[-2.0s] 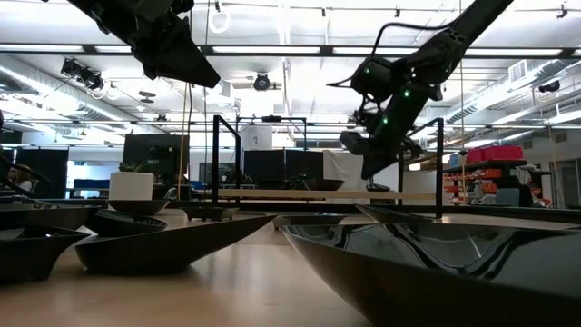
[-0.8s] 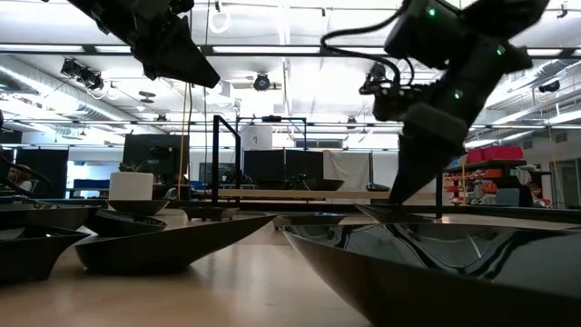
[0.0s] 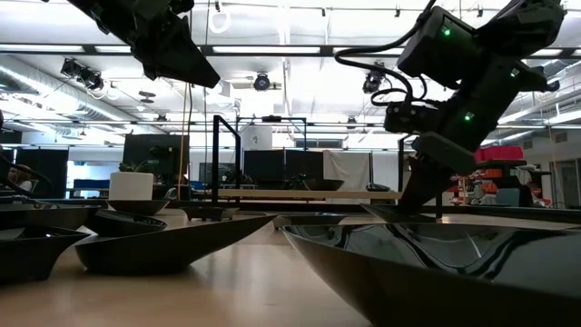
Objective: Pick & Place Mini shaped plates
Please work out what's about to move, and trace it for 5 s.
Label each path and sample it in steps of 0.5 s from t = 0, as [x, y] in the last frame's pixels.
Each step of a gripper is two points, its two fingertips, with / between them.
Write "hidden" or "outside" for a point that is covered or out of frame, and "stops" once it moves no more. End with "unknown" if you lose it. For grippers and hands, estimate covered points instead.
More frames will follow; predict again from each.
black teardrop dish: [398, 215] [397, 215] [396, 215] [395, 215] [391, 215] [380, 187] [373, 166] [368, 149] [365, 161] [353, 159] [365, 151]
robot's right gripper: [398, 215]/[398, 215] [398, 185]/[398, 185] [414, 202]/[418, 203] [399, 212]/[402, 213] [398, 211]/[398, 211] [388, 182]/[388, 182] [364, 116]/[364, 116] [374, 143]/[374, 143] [378, 161]/[378, 161] [360, 152]/[360, 152] [368, 131]/[368, 131]

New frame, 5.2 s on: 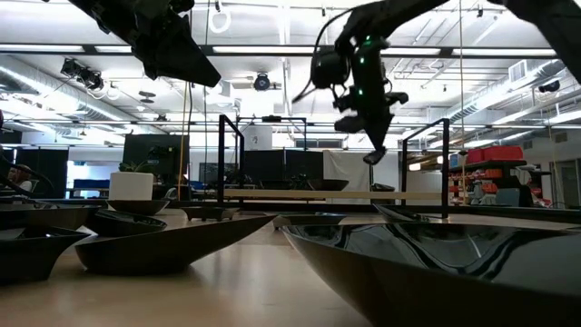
black teardrop dish: [374, 157] [378, 166] [382, 177] [381, 182] [381, 185] [381, 186] [380, 186] [376, 186] stops
robot's right gripper: [378, 149]/[378, 149] [381, 159]/[381, 159] [385, 170]/[385, 170] [385, 175]/[385, 174] [375, 178]/[381, 174] [374, 180]/[377, 179] [381, 190]/[381, 190] [373, 192]/[373, 192] [371, 190]/[371, 190] [361, 167]/[362, 167] [355, 140]/[355, 140]

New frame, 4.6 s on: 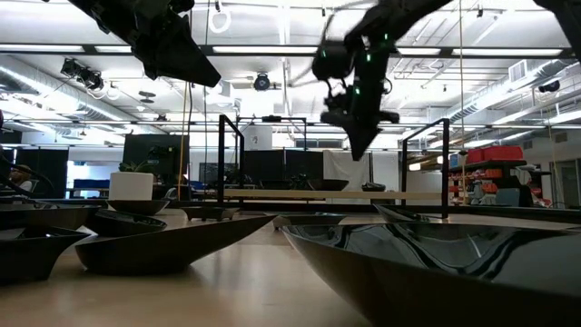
black teardrop dish: [400, 214] [400, 214] [398, 212] [386, 201] [374, 190] [364, 180] [366, 179] [368, 177] [370, 176] [371, 177] [372, 181]
robot's right gripper: [354, 161]/[354, 161] [370, 137]/[370, 137] [410, 161]/[411, 162] [399, 202]/[407, 204] [395, 219]/[398, 220] [359, 157]/[359, 157] [368, 144]/[368, 144] [371, 172]/[371, 172] [377, 173]/[377, 173] [375, 173]/[376, 173] [372, 173]/[377, 172]

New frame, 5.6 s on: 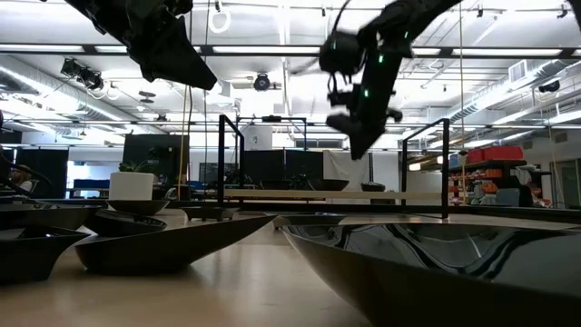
black oval dish: hidden hidden hidden hidden hidden hidden hidden hidden hidden [503, 71] [322, 97]
robot's right gripper: [353, 159]/[356, 158] [345, 94]/[345, 94] [431, 111]/[432, 112] outside outside outside outside outside outside outside [317, 109]/[317, 109]

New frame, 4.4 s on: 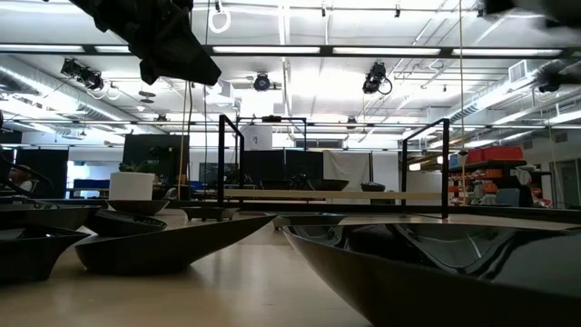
black oval dish: [565, 74] [320, 79] [327, 150] [330, 159] [332, 169] [332, 175] [330, 180] stops
robot's right gripper: [572, 9]/[571, 9] [318, 88]/[319, 88] [337, 148]/[337, 148] [338, 153]/[338, 153] [338, 166]/[339, 166] [336, 166]/[341, 168] [328, 155]/[335, 159] [340, 173]/[340, 173] [342, 175]/[342, 175] [336, 174]/[337, 174] [286, 132]/[286, 132]

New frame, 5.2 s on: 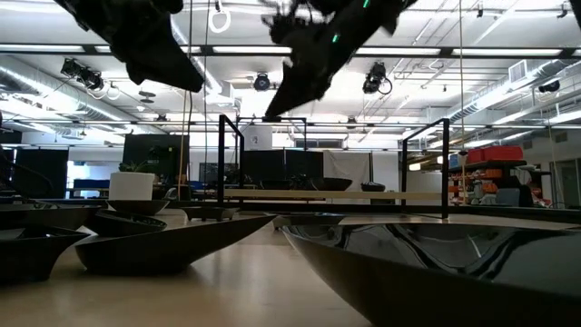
black square dish: [309, 222] [309, 222] [308, 216] [307, 209] [310, 218] [312, 221] [308, 218] [286, 171] [266, 125] [273, 158] [273, 179]
robot's right gripper: [268, 117]/[268, 117] [308, 141]/[302, 141] [321, 207]/[310, 198] [314, 225]/[308, 219] [308, 218]/[304, 211] [309, 216]/[305, 209] [310, 218]/[309, 215] [286, 149]/[286, 148] [268, 119]/[268, 119] [274, 154]/[274, 154] [272, 168]/[272, 167]

